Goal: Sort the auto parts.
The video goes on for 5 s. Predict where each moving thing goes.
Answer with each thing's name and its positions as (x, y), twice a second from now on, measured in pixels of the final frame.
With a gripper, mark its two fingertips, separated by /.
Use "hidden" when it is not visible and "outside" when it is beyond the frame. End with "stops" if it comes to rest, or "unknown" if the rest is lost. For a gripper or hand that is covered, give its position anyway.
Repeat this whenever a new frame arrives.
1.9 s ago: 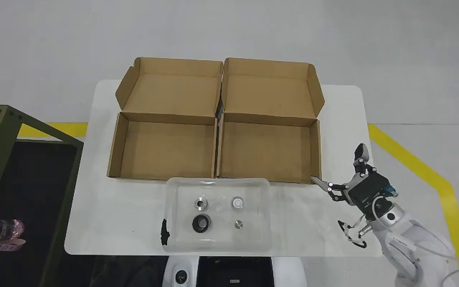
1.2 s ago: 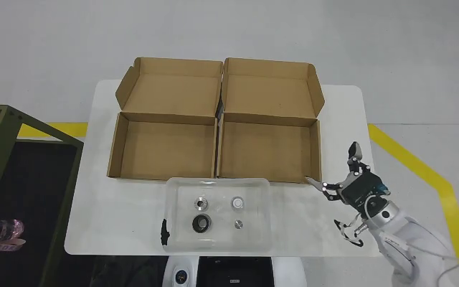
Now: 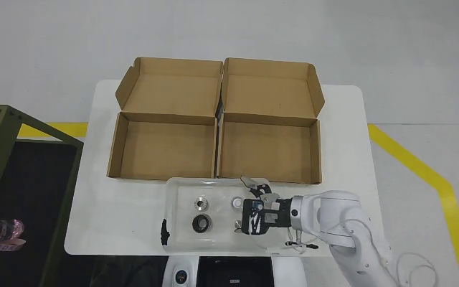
small white bottle: (237, 204) (237, 204) (237, 204) (237, 204) (235, 203) (231, 200) (235, 181) (239, 159) (240, 147) (239, 141) (238, 141)
robot's right gripper: (236, 233)/(241, 179) (233, 242)/(233, 189) (231, 232)/(233, 189) (232, 216)/(235, 191) (228, 211)/(230, 196) (222, 213)/(222, 196) (227, 188)/(229, 170) (236, 162)/(240, 146) (231, 153)/(236, 138) (233, 142)/(238, 130) (230, 143)/(235, 132)

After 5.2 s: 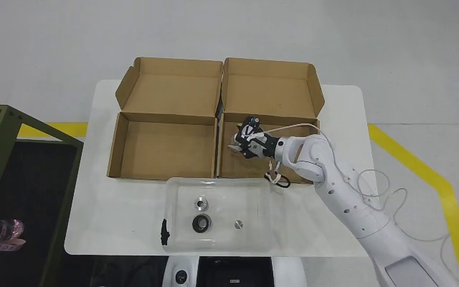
small silver metal part: (239, 225) (239, 225) (239, 225) (239, 225) hidden hidden (239, 225) (239, 225) (239, 225) (237, 224) (232, 211)
robot's right gripper: (228, 148)/(239, 127) (231, 157)/(250, 115) (231, 181)/(246, 130) (233, 212)/(242, 158) (234, 231)/(238, 177) (238, 237)/(239, 186) (239, 243)/(237, 194) (238, 238)/(235, 200) (236, 233)/(234, 211) (232, 224)/(231, 219) (229, 215)/(228, 209)

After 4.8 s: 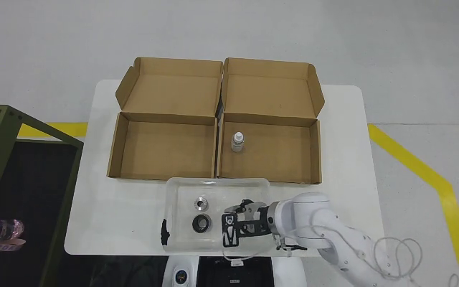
small silver metal part: (233, 217) (230, 202) (240, 184) (254, 166) (260, 146) (260, 145) (260, 144) hidden hidden hidden (253, 149)
robot's right gripper: (229, 219)/(229, 213) (228, 205)/(229, 199) (238, 187)/(239, 180) (253, 168)/(254, 161) (254, 147)/(256, 142) (253, 146)/(255, 141) (253, 147)/(255, 142) (252, 150)/(254, 146) (246, 156)/(253, 140) (246, 164)/(260, 129) (237, 187)/(250, 142)

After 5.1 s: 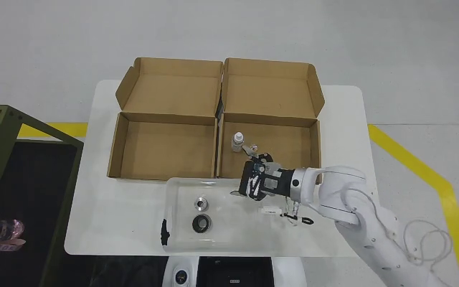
silver metal bushing: (201, 204) (201, 204) (201, 204) (201, 204) (201, 204) (201, 204) (200, 203) (199, 202) (195, 196) (194, 189) (194, 173)
robot's right gripper: (232, 195)/(244, 147) (212, 222)/(215, 174) (207, 222)/(208, 185) (206, 214)/(207, 187) (203, 213)/(204, 186) (200, 215)/(200, 189) (197, 213)/(197, 193) (195, 208)/(195, 194) (191, 204)/(192, 187) (189, 198)/(191, 180) (191, 177)/(195, 160)

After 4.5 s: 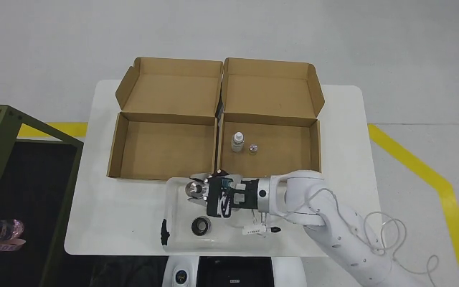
silver metal bushing: (194, 189) (194, 173) (195, 157) (196, 147) hidden hidden hidden hidden hidden (200, 143) (200, 143)
robot's right gripper: (189, 198)/(191, 180) (191, 177)/(195, 160) (190, 161)/(194, 146) (190, 148)/(194, 135) (192, 146)/(196, 134) (193, 145)/(196, 133) (193, 149)/(197, 133) (182, 149)/(188, 128) (178, 170)/(183, 145) (181, 197)/(184, 170) (191, 220)/(191, 192)

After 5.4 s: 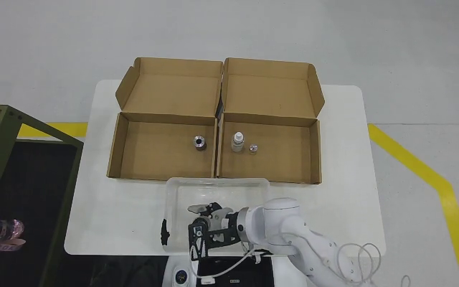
black ring bearing: (201, 226) (201, 226) (201, 226) (201, 226) (200, 222) (200, 211) (201, 200) (199, 187) (196, 172) (192, 156) (193, 156)
robot's right gripper: (195, 243)/(193, 205) (202, 241)/(200, 203) (200, 239)/(197, 202) (198, 238)/(196, 203) (194, 232)/(193, 211) (194, 224)/(194, 202) (195, 212)/(198, 189) (193, 202)/(197, 179) (190, 186)/(195, 164) (185, 167)/(191, 146) (185, 163)/(190, 144)

